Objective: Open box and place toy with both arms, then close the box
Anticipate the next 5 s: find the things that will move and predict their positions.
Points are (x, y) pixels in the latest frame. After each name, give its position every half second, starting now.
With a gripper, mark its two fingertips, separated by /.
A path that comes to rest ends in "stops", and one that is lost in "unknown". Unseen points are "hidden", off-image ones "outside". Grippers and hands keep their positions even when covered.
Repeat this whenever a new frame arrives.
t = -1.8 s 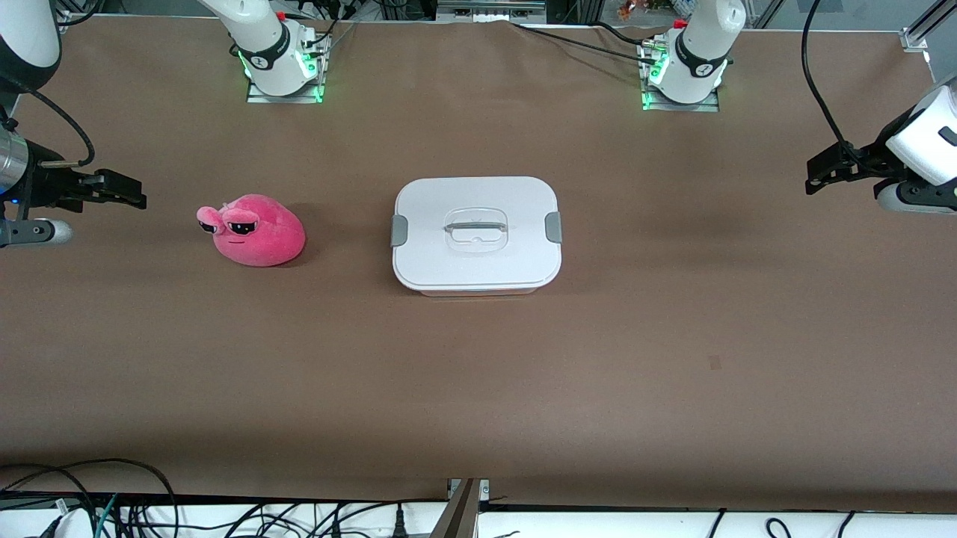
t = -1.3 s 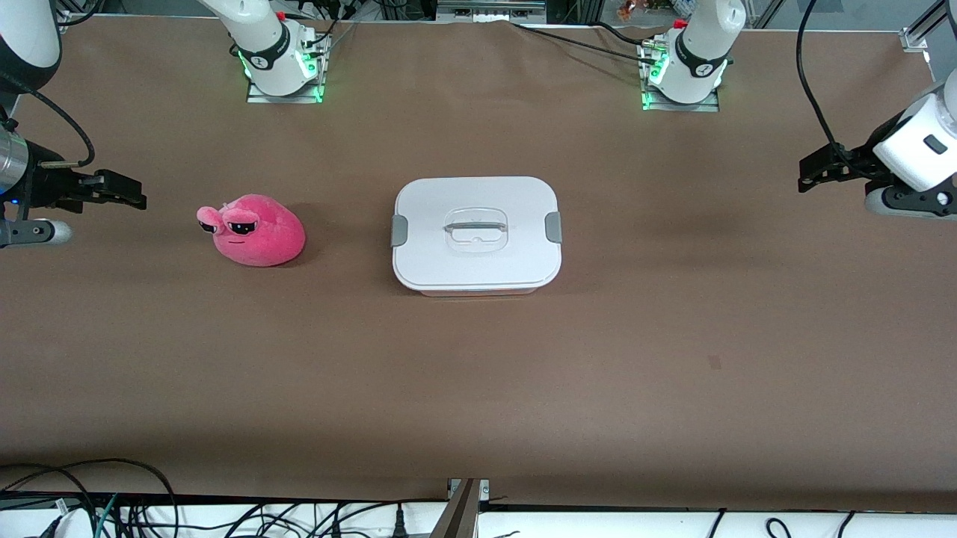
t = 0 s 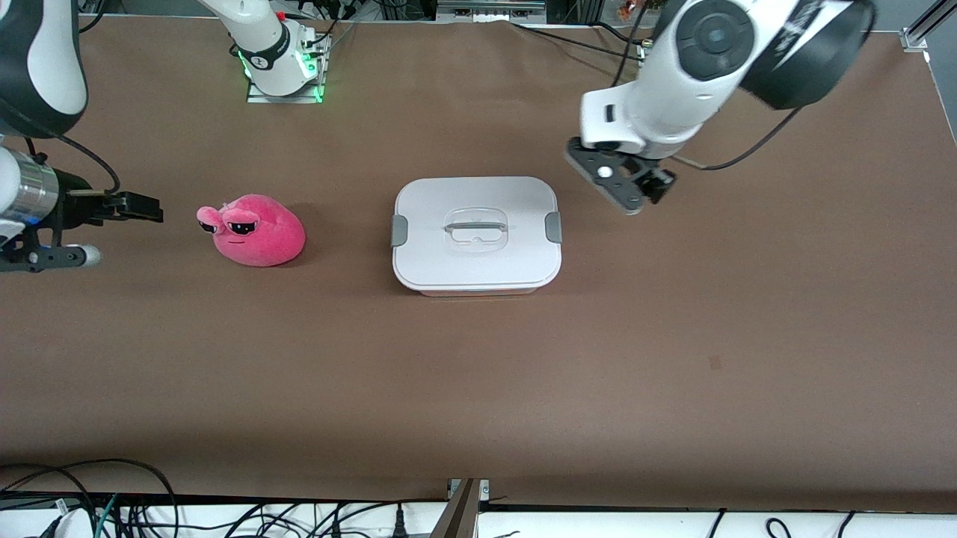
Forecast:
white box lid with grey handle: (477, 233) (477, 233) (477, 233) (477, 233) (477, 233) (477, 233) (474, 233) (487, 229) (535, 236) (632, 261) (721, 279)
pink plush toy: (256, 230) (256, 230) (256, 230) (256, 230) (256, 230) (256, 230) (256, 230) (258, 229) (261, 230) (267, 237) (277, 228)
robot's left gripper: (593, 157)/(631, 194) (525, 183)/(544, 227) (485, 190)/(496, 233) (473, 198)/(481, 240) (475, 210)/(481, 243) (473, 223)/(473, 227) (471, 223)/(471, 226) (472, 220)/(472, 223) (523, 216)/(523, 219) (628, 253)/(628, 257) (725, 274)/(725, 278)
robot's right gripper: (104, 220)/(159, 217) (146, 230)/(195, 223) (178, 226)/(225, 214) (196, 229)/(238, 208) (207, 240)/(243, 213) (222, 237)/(256, 207) (222, 233)/(255, 203) (231, 232)/(256, 209) (242, 223)/(248, 219) (230, 222)/(235, 217) (240, 209)/(247, 204)

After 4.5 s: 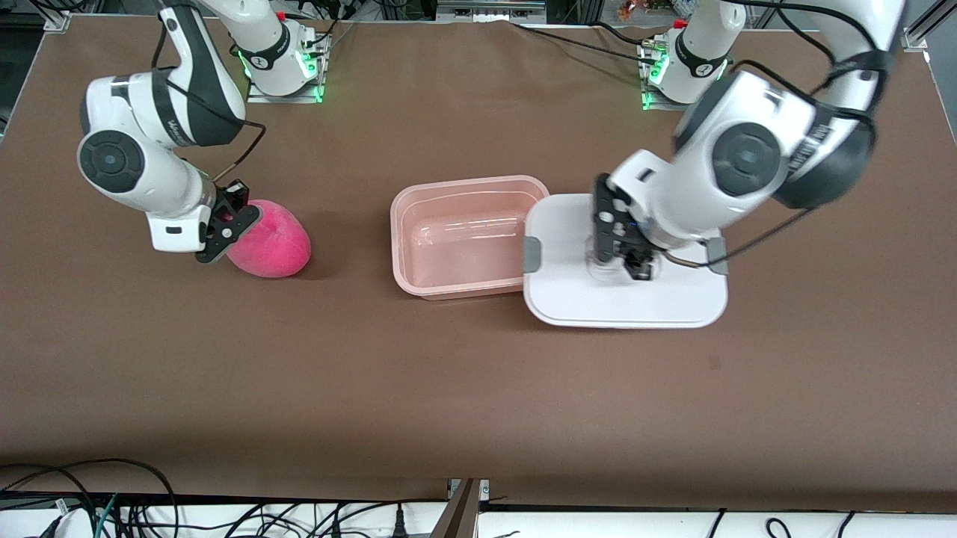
white box lid with grey handle: (625, 260) (714, 278) (771, 288) (784, 292) stops
pink plush toy: (266, 238) (276, 229) (342, 210) (429, 193) (466, 200) (500, 206) (488, 216) (437, 223) (437, 221) (443, 222) (449, 222)
robot's left gripper: (620, 250)/(621, 254) (719, 273)/(719, 277) (775, 283)/(775, 287) (793, 289)/(793, 292) stops
robot's right gripper: (232, 222)/(237, 218) (236, 210)/(242, 206) (311, 184)/(319, 180) (410, 161)/(418, 158) (456, 169)/(463, 166) (491, 177)/(498, 174) (473, 190)/(480, 188) (425, 194)/(432, 192) (429, 188)/(436, 187) (438, 189)/(445, 188) (451, 186)/(457, 185)

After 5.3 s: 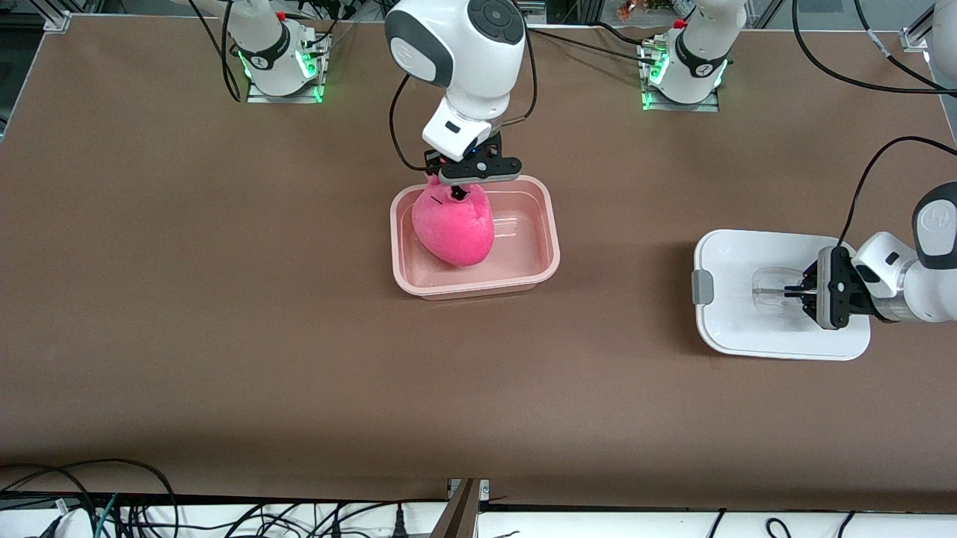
white box lid with grey handle: (782, 294) (782, 294) (781, 294) (780, 294) (779, 294) (779, 294) (779, 294) (779, 294) (773, 291) (725, 274) (628, 251)
pink plush toy: (453, 221) (452, 227) (455, 231) (459, 234) (465, 237) (483, 235) (494, 233) stops
robot's left gripper: (790, 291)/(790, 295) (789, 291)/(789, 295) (788, 291)/(788, 295) (788, 291)/(787, 294) (787, 291)/(787, 294) (787, 291)/(787, 294) (787, 291)/(787, 294) (786, 291)/(786, 294) (787, 288)/(787, 292) (732, 271)/(731, 275) (629, 243)/(629, 246)
robot's right gripper: (453, 188)/(460, 187) (453, 195)/(460, 195) (439, 202)/(446, 203) (442, 205)/(448, 206) (467, 208)/(474, 211) (498, 201)/(532, 211) (518, 190)/(560, 201) (511, 195)/(553, 208) (447, 198)/(496, 209) (316, 220)/(370, 223) (195, 224)/(253, 224)

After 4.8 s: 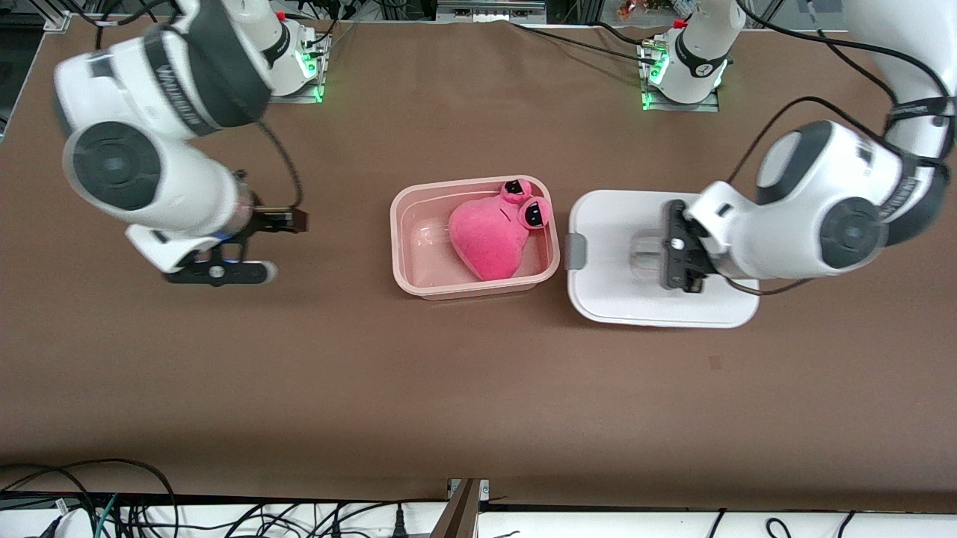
white box lid with grey handle: (664, 259) (556, 236) (490, 224) (483, 224) (484, 228) (481, 233) stops
robot's left gripper: (665, 253)/(665, 257) (553, 225)/(553, 229) (485, 213)/(485, 216) (480, 214)/(481, 217) (482, 218)/(482, 222) (478, 220)/(478, 223) stops
robot's right gripper: (236, 226)/(293, 228) (132, 223)/(191, 225) (116, 206)/(177, 209) (105, 203)/(166, 205) (100, 204)/(162, 207) (96, 204)/(157, 207) (88, 204)/(149, 209) (67, 188)/(128, 195) (65, 187)/(124, 194) (61, 175)/(119, 183) (64, 171)/(122, 178)

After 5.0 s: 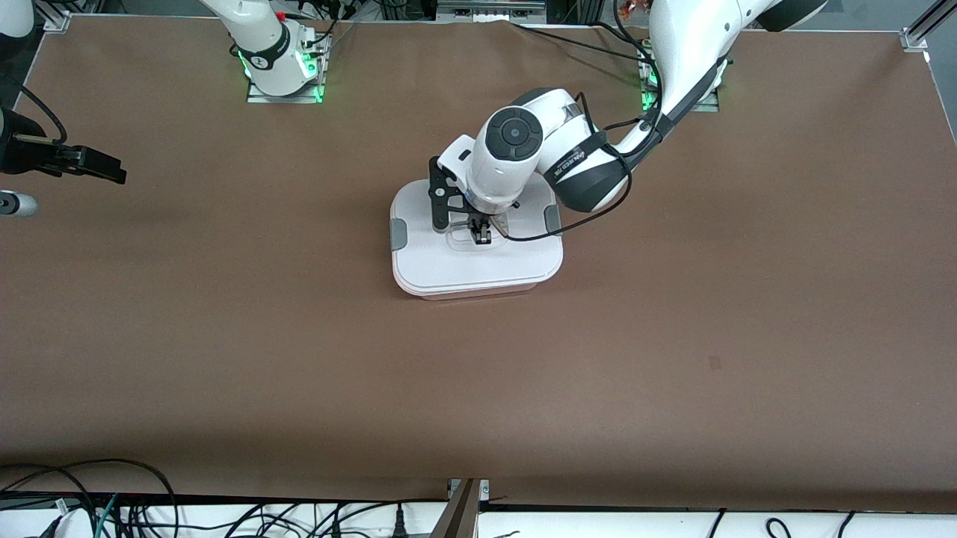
robot's left gripper: (473, 223)/(473, 226) (473, 224)/(473, 227) (469, 227)/(470, 230) (469, 227)/(470, 230) (470, 225)/(470, 228) (470, 223)/(470, 226) (470, 223)/(471, 226) (470, 223)/(471, 226) (474, 221)/(474, 224) (474, 214)/(475, 230) (483, 184)/(490, 228)

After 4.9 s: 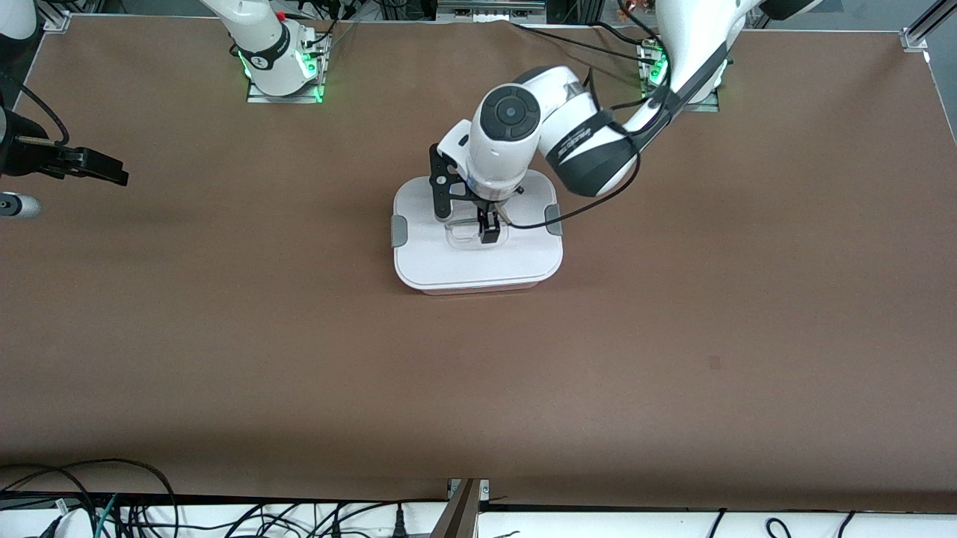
robot's left gripper: (479, 192)/(484, 233) (540, 172)/(570, 214) (671, 190)/(730, 215) (787, 192)/(855, 200) (793, 187)/(856, 190) (790, 191)/(852, 193) (790, 191)/(852, 193) (790, 192)/(851, 193) (788, 192)/(849, 194) (785, 185)/(845, 187) (733, 198)/(787, 204)

